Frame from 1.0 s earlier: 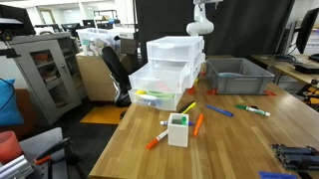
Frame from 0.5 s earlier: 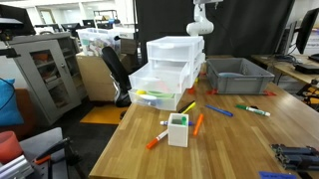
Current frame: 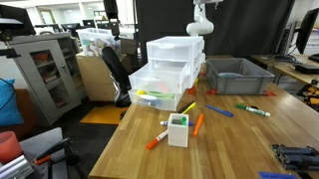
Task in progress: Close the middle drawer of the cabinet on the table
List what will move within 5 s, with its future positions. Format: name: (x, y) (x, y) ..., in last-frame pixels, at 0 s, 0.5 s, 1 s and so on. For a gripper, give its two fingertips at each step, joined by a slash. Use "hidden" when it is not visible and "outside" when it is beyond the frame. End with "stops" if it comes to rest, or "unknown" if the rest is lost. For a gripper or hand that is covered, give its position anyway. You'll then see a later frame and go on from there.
translucent plastic drawer with pink item: (161, 76) (161, 76) (161, 76) (161, 76) (161, 76) (162, 76) (162, 76) (163, 75) (164, 73) (166, 70) (167, 68)
gripper: (118, 34)/(117, 35) (105, 57)/(115, 52) (105, 57)/(115, 51) (110, 72)/(123, 60) (118, 88)/(128, 77) (135, 89)/(138, 86) (150, 88)/(150, 87) (157, 86)/(157, 86) (157, 80)/(157, 79) (160, 78)/(160, 78) (157, 75)/(157, 75)

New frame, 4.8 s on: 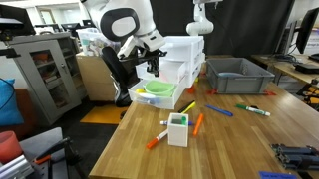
translucent plastic drawer with pink item: (166, 69) (168, 67) (170, 65) (172, 64) (174, 62) stops
gripper: (158, 76)/(158, 76) (158, 74)/(158, 74) (160, 75)/(160, 74) (158, 71)/(158, 71) (159, 69)/(159, 68) (164, 67)/(164, 67) (162, 60)/(162, 60) (144, 53)/(144, 53) (123, 63)/(123, 63) (101, 57)/(101, 57) (100, 57)/(100, 57)

